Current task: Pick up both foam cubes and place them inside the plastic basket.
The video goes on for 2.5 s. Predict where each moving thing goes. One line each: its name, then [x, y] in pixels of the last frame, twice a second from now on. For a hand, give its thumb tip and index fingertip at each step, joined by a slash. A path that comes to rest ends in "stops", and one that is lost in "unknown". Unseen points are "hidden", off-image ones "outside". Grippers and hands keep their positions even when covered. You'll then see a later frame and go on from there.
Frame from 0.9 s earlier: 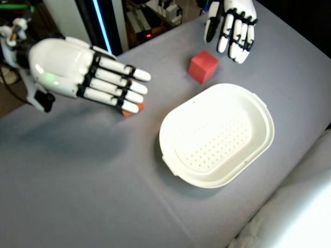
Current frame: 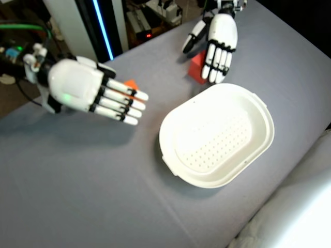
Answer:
red foam cube: [203, 67] [203, 59] [217, 82] [231, 104] [226, 112] [223, 117]
orange foam cube: [129, 98] [130, 90] [163, 109] [197, 128] [198, 132] [199, 135]
left robot hand: [115, 74]/[148, 98] [119, 82]/[151, 92] [151, 85]/[184, 110] [183, 88]/[217, 128] [148, 53]/[181, 78] [127, 33]/[159, 48]
right robot hand: [184, 52]/[204, 78] [194, 47]/[197, 66] [204, 65]/[226, 88] [214, 83]/[255, 110] [221, 46]/[283, 66] [226, 24]/[299, 40]

